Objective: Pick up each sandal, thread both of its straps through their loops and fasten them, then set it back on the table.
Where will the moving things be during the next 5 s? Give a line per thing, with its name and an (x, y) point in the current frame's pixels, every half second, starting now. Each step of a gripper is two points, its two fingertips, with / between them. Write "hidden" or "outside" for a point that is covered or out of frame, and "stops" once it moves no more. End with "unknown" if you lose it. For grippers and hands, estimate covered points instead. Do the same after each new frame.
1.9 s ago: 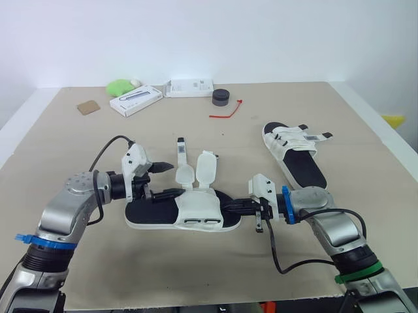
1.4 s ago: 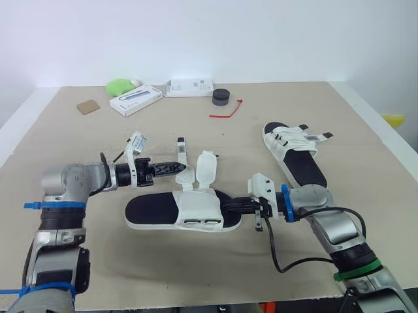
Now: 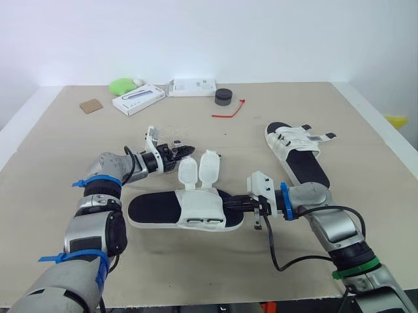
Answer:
left gripper: (193, 150)/(195, 148) (206, 170)/(206, 171) (208, 205)/(206, 209) (209, 201)/(201, 212) (200, 206)/(191, 242) (179, 214)/(177, 260) (183, 234)/(189, 265) (193, 240)/(199, 261) (189, 233)/(192, 240) (191, 202)/(192, 203) (192, 189)/(194, 189)

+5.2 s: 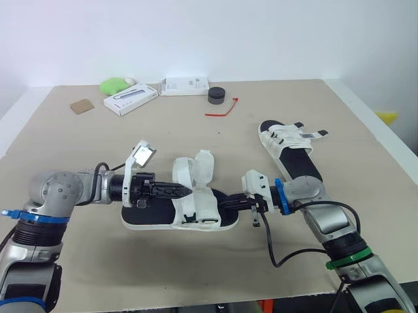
left gripper: (191, 192)/(193, 192) (190, 191)/(192, 191) (193, 194)/(194, 194) (191, 200)/(192, 201) (192, 212)/(193, 213) (193, 222)/(195, 224) (192, 227)/(192, 234) (174, 242)/(169, 274) (176, 234)/(177, 267) (185, 231)/(189, 263) (192, 235)/(195, 251)

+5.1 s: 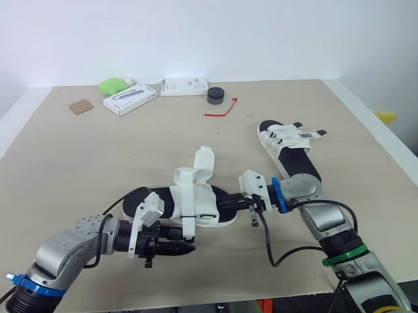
white sandal with black insole: (182, 203) (179, 207) (177, 210) (176, 213) (176, 213) (176, 213) (176, 213) (177, 210) (178, 203) stops
left gripper: (193, 236)/(196, 248) (187, 265)/(189, 270) (179, 300)/(181, 304) (173, 297)/(175, 312) (171, 266)/(169, 293) (179, 246)/(172, 267) (192, 254)/(183, 268) (192, 233)/(187, 243) (189, 195)/(189, 199) (187, 181)/(189, 182) (186, 185)/(188, 185)

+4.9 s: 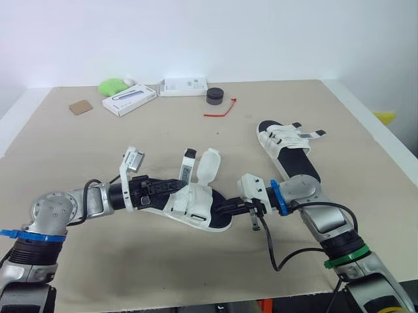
white sandal with black insole: (179, 201) (179, 201) (179, 201) (179, 201) (179, 201) (179, 201) (179, 202) (180, 212) stops
left gripper: (185, 183)/(187, 183) (187, 190)/(189, 190) (171, 160)/(182, 170) (184, 158)/(192, 168) (195, 159)/(201, 169) (196, 175)/(198, 179) (195, 184)/(195, 186) (192, 192)/(192, 195) (193, 188)/(194, 190) (185, 190)/(185, 192) (183, 175)/(184, 177)
right gripper: (214, 208)/(214, 211) (214, 209)/(214, 212) (214, 210)/(214, 213) (214, 210)/(214, 213) (213, 210)/(213, 212) (212, 209)/(212, 212) (212, 209)/(212, 212) (212, 203)/(212, 205) (210, 196)/(210, 199) (208, 188)/(208, 191) (219, 208)/(220, 211)

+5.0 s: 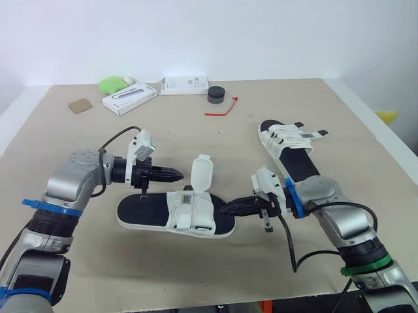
left gripper: (183, 175)/(184, 177) (190, 171)/(192, 167) (197, 168)/(201, 158) (204, 164)/(208, 152) (211, 159)/(214, 154) (214, 161)/(216, 161) (211, 173)/(211, 175) (211, 179)/(207, 185) (214, 175)/(203, 190) (206, 162)/(197, 194) (187, 165)/(187, 199)

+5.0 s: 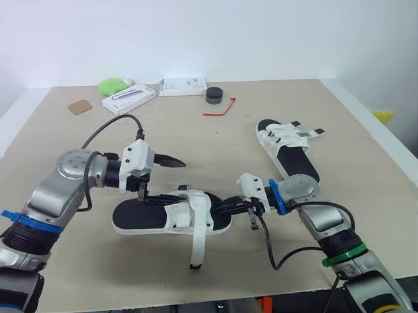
left gripper: (187, 165)/(187, 199) (182, 192)/(180, 209) (184, 228)/(185, 262) (185, 237)/(186, 272) (187, 246)/(188, 282) (195, 248)/(195, 283) (198, 253)/(199, 268) (198, 250)/(199, 252) (197, 224)/(198, 225) (196, 213)/(197, 214) (195, 214)/(197, 214)

